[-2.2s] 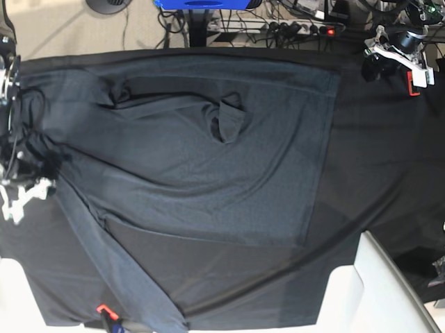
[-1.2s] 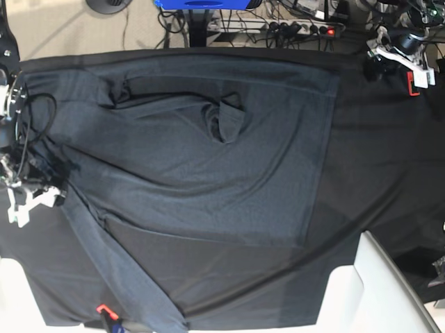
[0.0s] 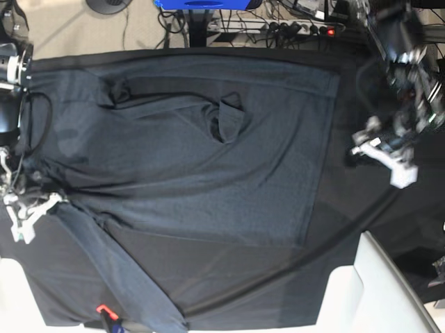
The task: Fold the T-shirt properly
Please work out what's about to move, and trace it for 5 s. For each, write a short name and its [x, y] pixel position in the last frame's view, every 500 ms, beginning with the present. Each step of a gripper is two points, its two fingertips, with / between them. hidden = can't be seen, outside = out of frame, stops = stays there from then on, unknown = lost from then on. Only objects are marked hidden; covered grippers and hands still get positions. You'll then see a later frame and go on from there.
robot's left gripper: [365, 160]/[350, 166] [332, 177]/[317, 184] [309, 185]/[294, 191] [307, 179]/[306, 179] [312, 162]/[311, 162] [357, 152]/[344, 160] [333, 201]/[320, 208] [325, 210]/[311, 216] [306, 210]/[306, 210] [321, 221]/[320, 221] [322, 238]/[322, 238]
robot's right gripper: [54, 215]/[53, 215] [52, 218]/[51, 218] [52, 219]/[51, 219] [51, 219]/[51, 219] [53, 219]/[52, 219] [53, 218]/[52, 218] [54, 218]/[53, 218] [54, 218]/[53, 218] [52, 218]/[52, 218] [52, 223]/[51, 223] [50, 233]/[49, 233]

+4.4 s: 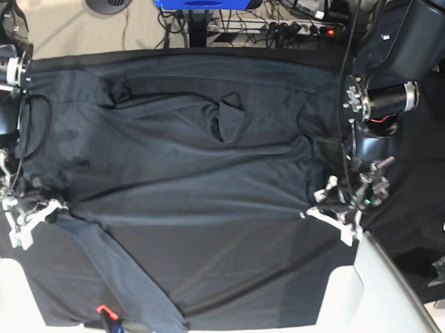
dark blue long-sleeved T-shirt: [174, 149] [173, 152] [174, 155] [173, 153] [172, 149] [171, 143] [169, 138] [168, 134] [166, 131] [165, 129] [165, 126]
robot's left gripper: [317, 214]/[317, 214] [323, 236]/[323, 237] [314, 253]/[313, 253] [311, 248]/[310, 248] [305, 218]/[304, 218] [306, 200]/[305, 200] [313, 188]/[313, 188] [315, 167]/[314, 167] [314, 153]/[313, 153] [313, 141]/[312, 141] [314, 137]/[313, 137]
robot's right gripper: [52, 223]/[52, 223] [50, 233]/[50, 233] [48, 238]/[47, 238] [48, 237]/[47, 237] [46, 215]/[45, 215] [44, 195]/[43, 195] [38, 186]/[37, 186] [41, 170]/[40, 170] [42, 151]/[41, 151] [41, 147]/[40, 147] [34, 139]/[33, 139]

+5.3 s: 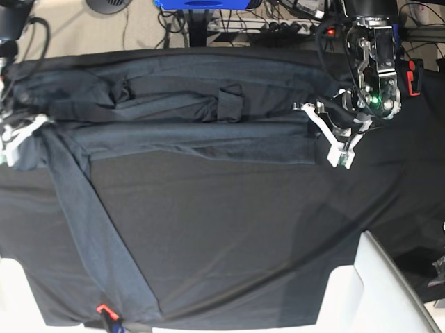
robot's left gripper: [313, 132]/[312, 132] [313, 129]/[312, 129] [312, 125]/[312, 125] [312, 124]/[311, 124] [323, 131]/[306, 128] [319, 135]/[319, 135] [311, 138]/[311, 138] [310, 142]/[310, 142] [323, 132]/[322, 132] [352, 125]/[352, 125] [351, 123]/[351, 123]
robot's right gripper: [40, 136]/[39, 136] [46, 132]/[45, 131] [49, 124]/[48, 123] [47, 128]/[46, 128] [32, 149]/[13, 145] [18, 167]/[17, 167] [18, 158]/[18, 158] [9, 165]/[8, 165] [56, 224]/[56, 224] [63, 237]/[41, 230] [68, 225]/[41, 211]

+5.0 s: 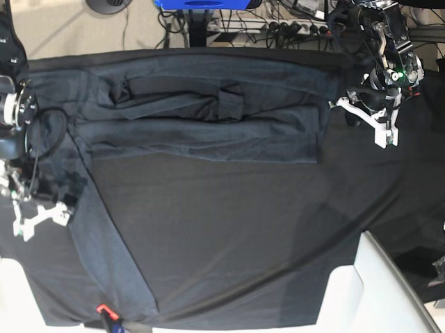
dark blue long-sleeved T-shirt: [165, 125] [165, 125] [165, 125] [165, 124] [166, 121] [167, 118] [167, 118] [167, 118] [167, 118] [168, 118] [169, 114]
robot's left gripper: [351, 123]/[351, 123] [352, 123]/[351, 123] [352, 120]/[352, 120] [370, 105]/[370, 105] [381, 95]/[381, 95] [380, 91]/[379, 91] [382, 92]/[382, 92] [391, 82]/[391, 82] [396, 74]/[396, 74] [395, 71]/[394, 71] [395, 76]/[395, 76]
robot's right gripper: [68, 225]/[41, 211] [82, 222]/[54, 209] [69, 211]/[68, 210] [77, 220]/[76, 219] [111, 159]/[110, 159] [126, 125]/[125, 125] [139, 141]/[112, 141] [98, 229]/[77, 221] [101, 215]/[87, 207] [115, 206]/[115, 206] [112, 194]/[112, 194]

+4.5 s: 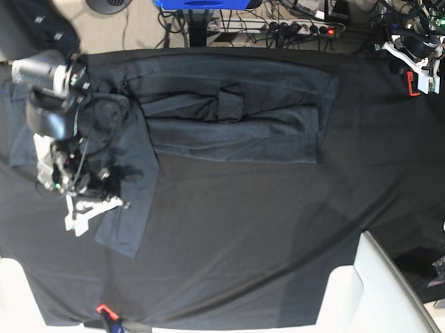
dark blue long-sleeved T-shirt: [168, 118] [169, 114] [170, 111] stops
robot's left gripper: [395, 71]/[394, 71] [395, 76]/[395, 76] [397, 82]/[397, 82] [399, 81]/[399, 81] [401, 81]/[400, 81] [400, 82]/[400, 82] [406, 106]/[384, 110] [350, 112]/[324, 115] [324, 117]/[298, 117] [298, 112]/[288, 112] [303, 108]/[301, 108]
robot's right gripper: [115, 206]/[115, 206] [112, 194]/[112, 194] [186, 136]/[185, 136] [230, 121]/[229, 122] [240, 104]/[239, 104] [249, 87]/[235, 96] [245, 94]/[216, 116] [223, 93]/[193, 111] stops

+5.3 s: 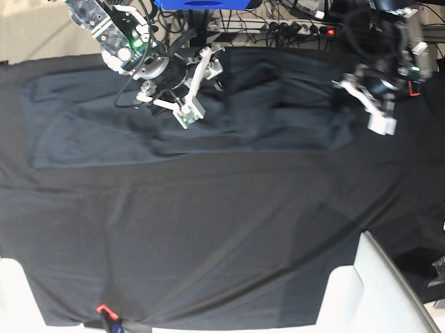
dark blue long-sleeved T-shirt: [187, 109] [195, 108] [172, 109] [148, 110] stops
robot's left gripper: [342, 112]/[340, 111] [338, 108]/[335, 108] [242, 134]/[240, 133] [174, 127]/[172, 126] [166, 132]/[164, 131] [159, 138]/[151, 134] [180, 179]/[150, 166] [390, 120]/[389, 120] [405, 73]/[405, 73] [405, 74]/[405, 74] [402, 71]/[402, 71]
robot's right gripper: [223, 92]/[193, 110] [221, 95]/[191, 112] [189, 108]/[157, 120] [166, 112]/[133, 121] [167, 114]/[134, 123] [167, 114]/[134, 123] [154, 121]/[120, 128] [234, 85]/[206, 114] [273, 101]/[246, 127] [258, 116]/[253, 121] [238, 113]/[238, 113]

